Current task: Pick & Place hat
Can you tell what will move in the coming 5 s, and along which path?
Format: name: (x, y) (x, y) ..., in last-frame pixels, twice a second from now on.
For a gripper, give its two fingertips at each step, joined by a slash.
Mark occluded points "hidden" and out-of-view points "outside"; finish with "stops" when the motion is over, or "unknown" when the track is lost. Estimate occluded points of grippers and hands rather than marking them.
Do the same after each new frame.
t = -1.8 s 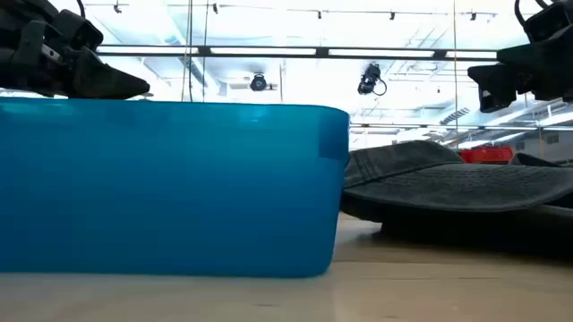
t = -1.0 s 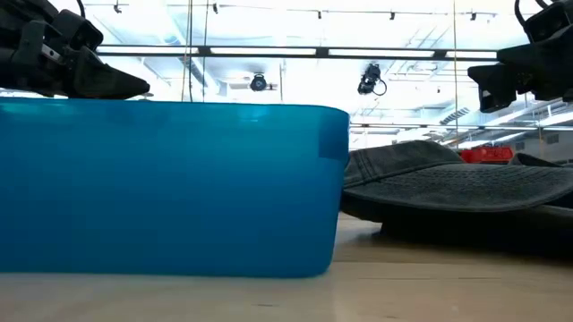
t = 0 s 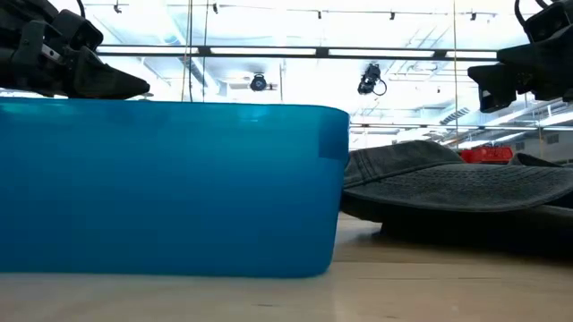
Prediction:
right gripper: (468, 72)/(498, 55) (468, 72)/(498, 55) (468, 72)/(498, 55) (468, 72)/(498, 55) (468, 72)/(498, 55) (468, 72)/(498, 55) (468, 72)/(498, 55) (468, 70)/(496, 56) (500, 34)/(516, 13) outside outside

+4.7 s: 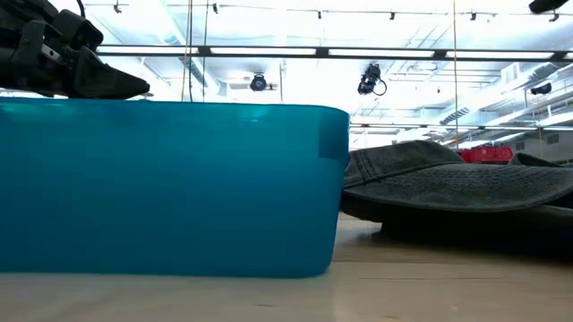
gray denim cap: (466, 181) (466, 181) (466, 181) (466, 181) (466, 181) (463, 187) (458, 202) (452, 217) (455, 220) (462, 216) (418, 164)
right gripper: outside outside outside outside outside (451, 71)/(485, 53) (435, 137)/(463, 133) (419, 204)/(441, 213) (437, 207)/(461, 217) (458, 200)/(467, 204) (417, 143)/(425, 147)

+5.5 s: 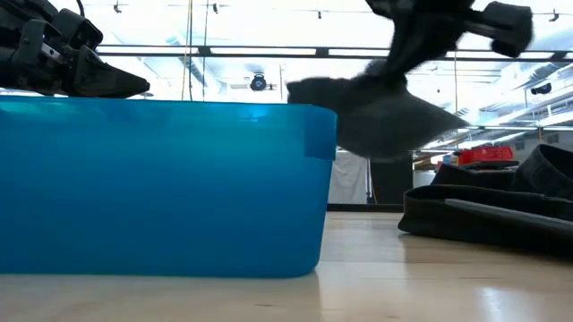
gray denim cap: (374, 112) (286, 18) (181, 53) hidden hidden hidden hidden hidden hidden hidden hidden
blue plastic bin: (158, 186) (158, 186) (158, 186) (162, 186) (170, 186) (178, 186) stops
right gripper: (376, 86)/(383, 89) outside (116, 40)/(122, 47) (130, 39)/(142, 52) (153, 36)/(175, 58) (175, 33)/(209, 65) (213, 17)/(263, 61) (252, 52)/(272, 57) (202, 115)/(209, 120) (184, 106)/(191, 111) (166, 114)/(173, 119)

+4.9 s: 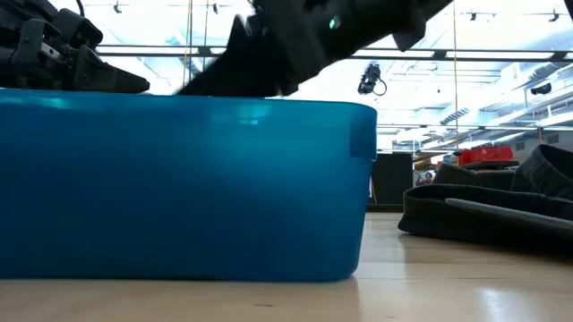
gray denim cap: hidden (125, 157) (125, 170) (125, 183) stops
dark gray cap: (506, 207) (506, 207) (506, 207) (506, 207) (506, 207) (506, 207) (506, 207) (506, 215) (506, 207) (439, 147) (372, 87)
right gripper: (161, 106)/(168, 111) (186, 147)/(193, 152) outside outside (446, 83)/(451, 86) (459, 148)/(465, 152) (440, 200)/(449, 206) (433, 219)/(444, 224) (443, 210)/(450, 215) outside outside

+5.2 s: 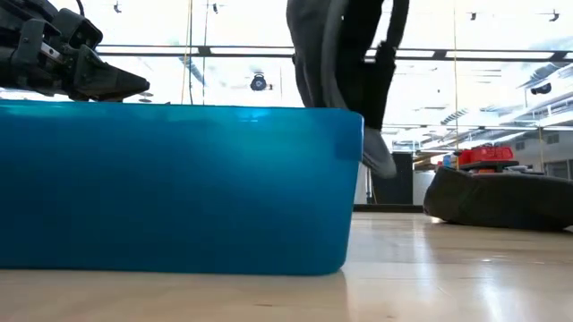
dark gray cap: (346, 63) (300, 28) (252, 4) (190, 14) (133, 6) (109, 35) (105, 50) (130, 54) (135, 47) (159, 22) (176, 30)

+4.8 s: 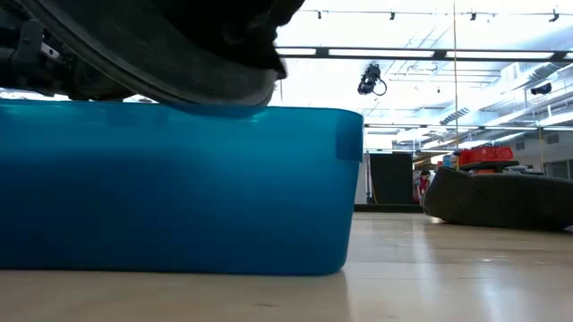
dark gray cap: (166, 22) (192, 40) (224, 49) (218, 59) (172, 71) (161, 76) (161, 76) (161, 76) (161, 76) (171, 94) (210, 165)
blue plastic bin: (172, 187) (172, 187) (172, 187) (173, 187) (175, 187) (175, 187) (175, 187) (175, 187) (175, 187) (176, 191) (181, 207)
left gripper: (149, 88)/(145, 83) (149, 88)/(145, 83) (149, 88)/(145, 83) (149, 88)/(145, 83) (149, 88)/(145, 83) (149, 88)/(145, 83) (149, 88)/(145, 83) (149, 88)/(145, 83) (149, 88)/(145, 83) (149, 91)/(145, 87) (150, 106)/(147, 101)
right gripper: outside outside outside outside outside (161, 54)/(192, 72) (157, 39)/(184, 55) (152, 31)/(170, 42) (141, 22)/(150, 31) (120, 48)/(129, 57) (61, 152)/(70, 161)

